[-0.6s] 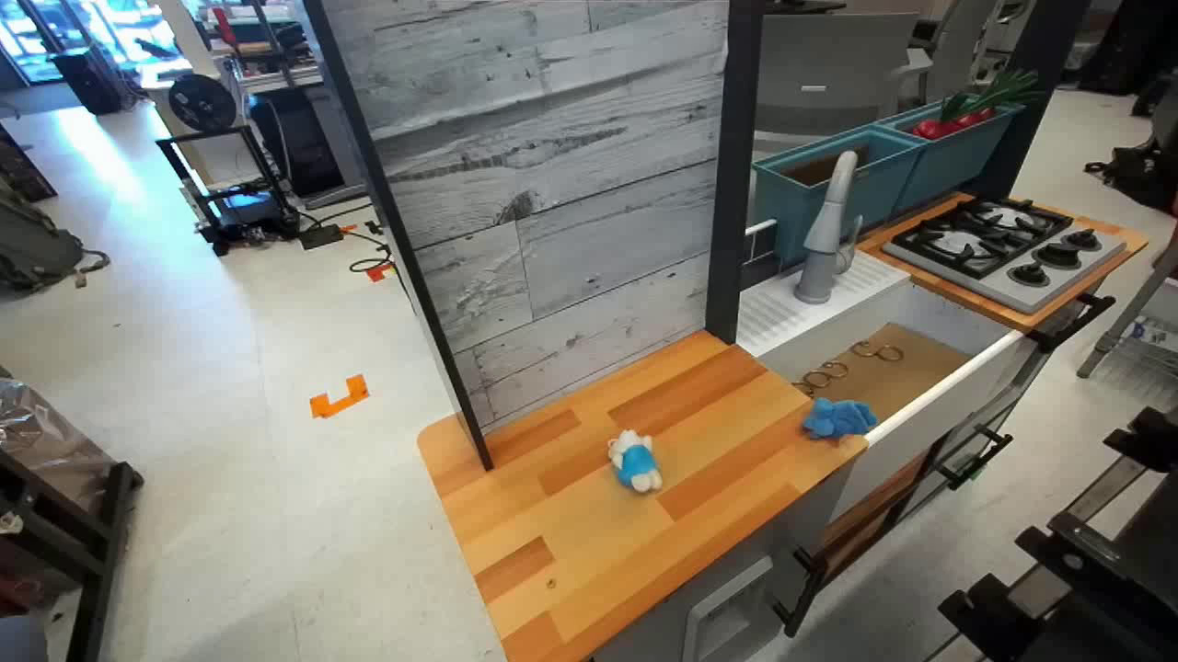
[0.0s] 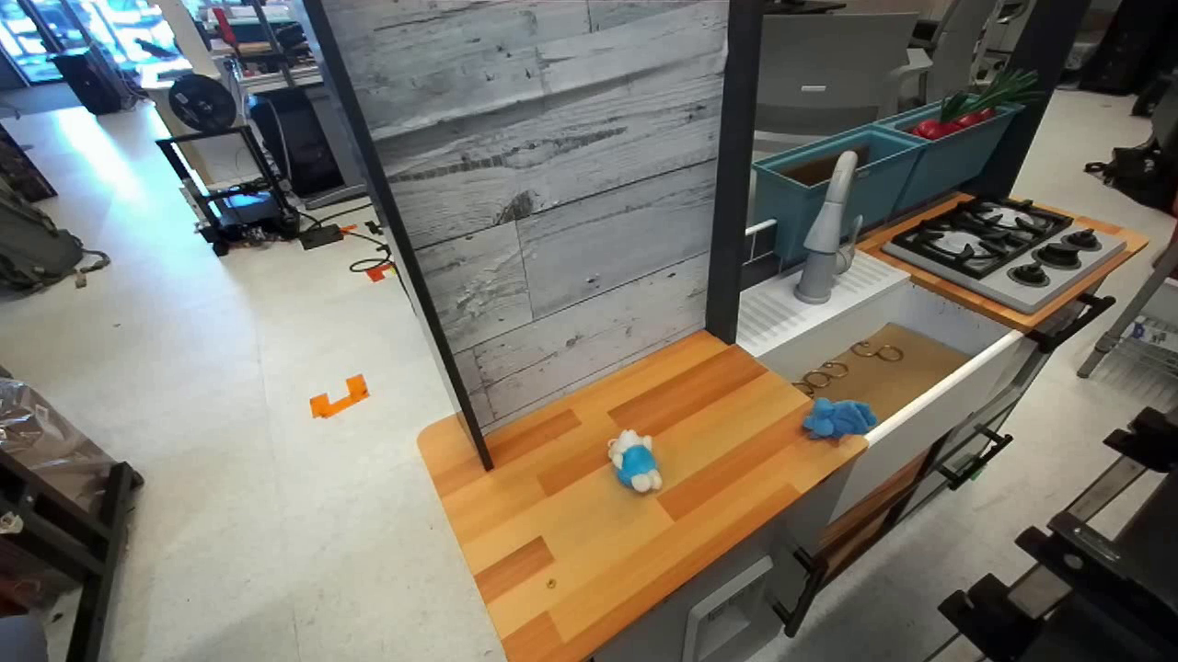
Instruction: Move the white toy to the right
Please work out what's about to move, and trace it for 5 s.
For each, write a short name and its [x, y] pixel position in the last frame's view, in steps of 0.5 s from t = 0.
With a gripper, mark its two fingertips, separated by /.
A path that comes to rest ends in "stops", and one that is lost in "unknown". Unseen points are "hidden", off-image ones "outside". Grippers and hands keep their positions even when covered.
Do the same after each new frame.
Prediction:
gripper: outside outside outside outside outside [838, 196]/[730, 261] [802, 329]/[711, 384] [763, 399]/[680, 450] [715, 420]/[639, 463] [688, 435]/[616, 476] [652, 455]/[613, 480]

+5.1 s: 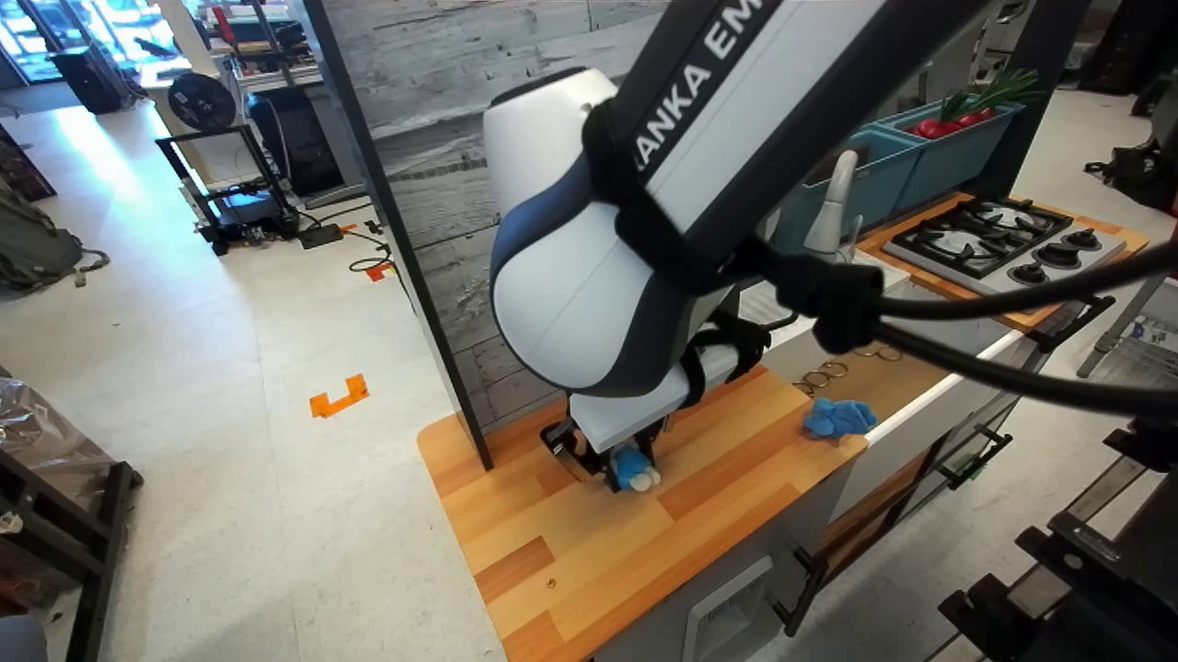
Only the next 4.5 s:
white plush toy with blue shirt: [631, 463] [604, 437] [604, 406] [659, 380] [707, 374] [743, 378] [737, 385] [728, 391] [720, 397] [720, 397]
gripper: [646, 458]/[613, 479] [606, 454]/[597, 461] [601, 405]/[591, 411] [664, 381]/[655, 387] [719, 370]/[710, 375] [749, 381]/[740, 386] [757, 408]/[749, 413] [727, 378]/[687, 403] [698, 362]/[629, 407] [699, 341]/[615, 398]

